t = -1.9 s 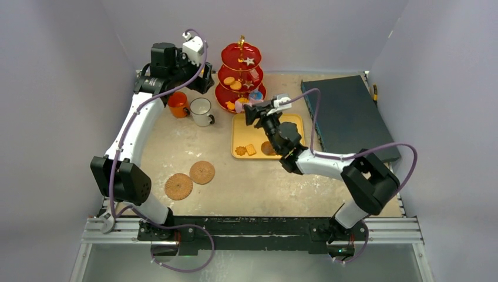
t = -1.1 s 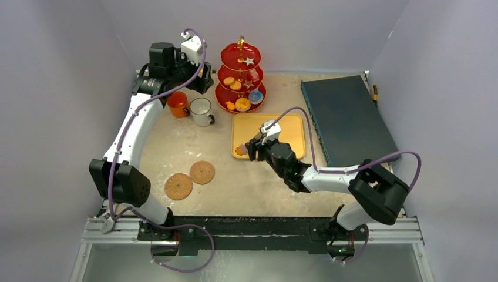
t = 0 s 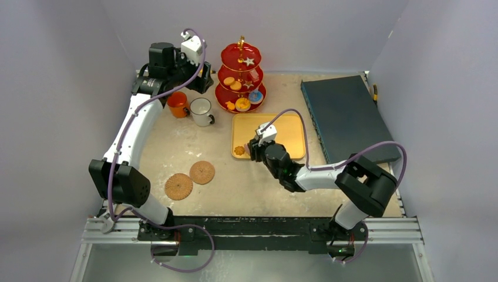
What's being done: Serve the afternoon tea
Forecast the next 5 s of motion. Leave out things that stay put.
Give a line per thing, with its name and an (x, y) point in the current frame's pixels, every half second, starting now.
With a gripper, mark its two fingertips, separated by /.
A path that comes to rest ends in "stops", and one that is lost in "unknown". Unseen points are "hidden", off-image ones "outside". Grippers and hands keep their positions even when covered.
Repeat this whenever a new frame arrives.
pink-tipped tongs: (258, 147) (254, 122) (241, 85) (237, 67) (245, 81) (254, 95) (269, 123) (277, 144) stops
robot's left gripper: (197, 73)/(213, 81) (197, 73)/(213, 81) (197, 73)/(213, 81) (197, 72)/(212, 81) (196, 72)/(212, 81) (196, 72)/(212, 81) (198, 72)/(213, 81) (201, 73)/(215, 82) (223, 54)/(234, 63) (242, 47)/(248, 52) (242, 45)/(243, 46)
robot's right gripper: (249, 143)/(257, 140) (246, 113)/(255, 109) (230, 48)/(240, 45) (228, 52)/(237, 49) (227, 55)/(241, 50) (233, 68)/(249, 62) (264, 124)/(278, 119) (267, 141)/(280, 136) (269, 141)/(277, 138) stops

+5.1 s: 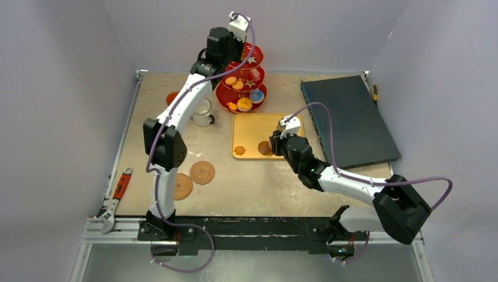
robot's left gripper: (242, 46)/(243, 46) (248, 49)/(252, 51) (225, 31)/(245, 39) (240, 41)/(249, 45) (243, 41)/(245, 42) (241, 44)/(244, 44) (230, 37)/(253, 46) (226, 47)/(240, 59) (237, 49)/(243, 58) (243, 52)/(245, 56) (247, 51)/(247, 52)
robot's right gripper: (271, 136)/(277, 135) (271, 135)/(277, 134) (271, 136)/(277, 134) (271, 136)/(277, 134) (271, 136)/(276, 134) (270, 138)/(278, 136) (266, 138)/(278, 134) (262, 142)/(275, 136) stops

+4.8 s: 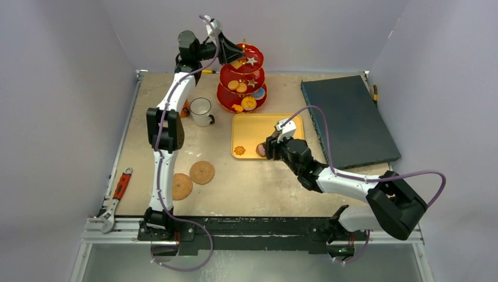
robot's left gripper: (245, 51)/(246, 54) (245, 49)/(246, 50) (242, 48)/(242, 48) (243, 50)/(246, 53) (233, 32)/(243, 46) (241, 48)/(247, 60) (244, 49)/(248, 57) (248, 52)/(249, 53) (246, 50)/(247, 51) (243, 51)/(245, 52) (224, 44)/(244, 49)

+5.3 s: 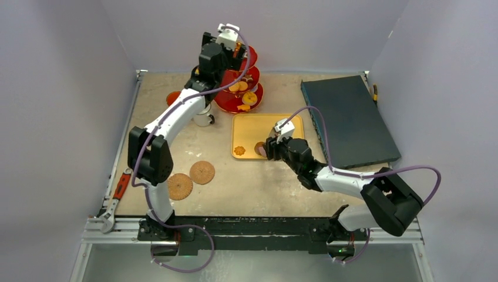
brown croissant: (264, 148) (253, 130) (233, 105) stops
pink-tipped tongs: (274, 145) (264, 132) (245, 111) (238, 110) (238, 113) (245, 132) (249, 149) (248, 152) (249, 152) (251, 149) (253, 145)
robot's left gripper: (214, 44)/(237, 52) (188, 46)/(212, 54) (181, 48)/(206, 57) (181, 51)/(205, 60) (181, 52)/(206, 61) (182, 54)/(206, 64) stops
robot's right gripper: (263, 144)/(273, 139) (261, 127)/(267, 124) (235, 105)/(241, 102) (231, 100)/(238, 98) (229, 101)/(243, 98) (235, 118)/(250, 113) (239, 148)/(252, 140) (237, 149)/(250, 141) (238, 147)/(251, 140) (245, 142)/(257, 135) (243, 141)/(257, 133)

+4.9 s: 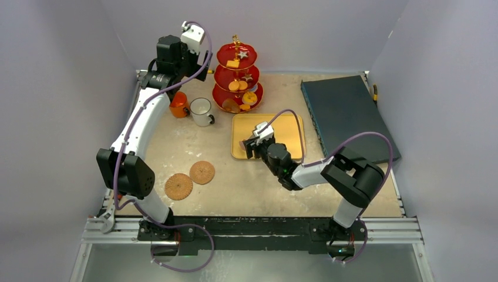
flower-shaped cookie: (244, 143) (244, 142) (238, 119) (221, 83) stops
pink-tipped tongs: (253, 146) (252, 144) (245, 127) (227, 90) (227, 87) (226, 86) (244, 94) (257, 131) (266, 135) (269, 132) (268, 131)
robot's left gripper: (181, 56)/(206, 67) (181, 56)/(206, 67) (179, 56)/(203, 66) (175, 56)/(199, 65) (173, 56)/(198, 65) (173, 56)/(198, 65) (173, 57)/(197, 67) (167, 58)/(193, 68) (167, 65)/(193, 76) stops
robot's right gripper: (244, 140)/(257, 133) (244, 139)/(253, 134) (237, 121)/(245, 116) (218, 80)/(227, 76) (221, 76)/(230, 73) (219, 76)/(234, 72) (234, 87)/(249, 83) (250, 127)/(263, 128) (259, 130)/(271, 135) (261, 127)/(275, 136) (261, 116)/(278, 125)

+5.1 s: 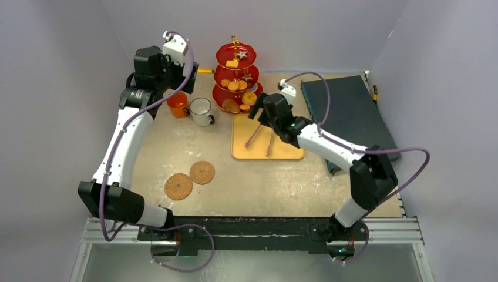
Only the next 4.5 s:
pink-tipped tongs: (267, 131) (266, 130) (270, 129) (277, 128) stops
yellow tray: (268, 136) (268, 136) (273, 135) (280, 134) stops
round woven coaster: (202, 172) (202, 172) (202, 172) (202, 172) (202, 172) (202, 172) (214, 160) (225, 150) stops
robot's left gripper: (169, 67)/(195, 78) (161, 76)/(186, 83) (158, 78)/(183, 84) (159, 78)/(184, 84) (159, 79)/(183, 86) (153, 81)/(177, 87) stops
robot's right gripper: (251, 111)/(269, 117) (227, 141)/(239, 138) (235, 140)/(239, 140) (239, 136)/(253, 134) (203, 164)/(211, 155) (199, 181)/(205, 172) (213, 165)/(218, 160) (211, 160)/(223, 148) (180, 188)/(185, 172) (178, 200)/(179, 185)

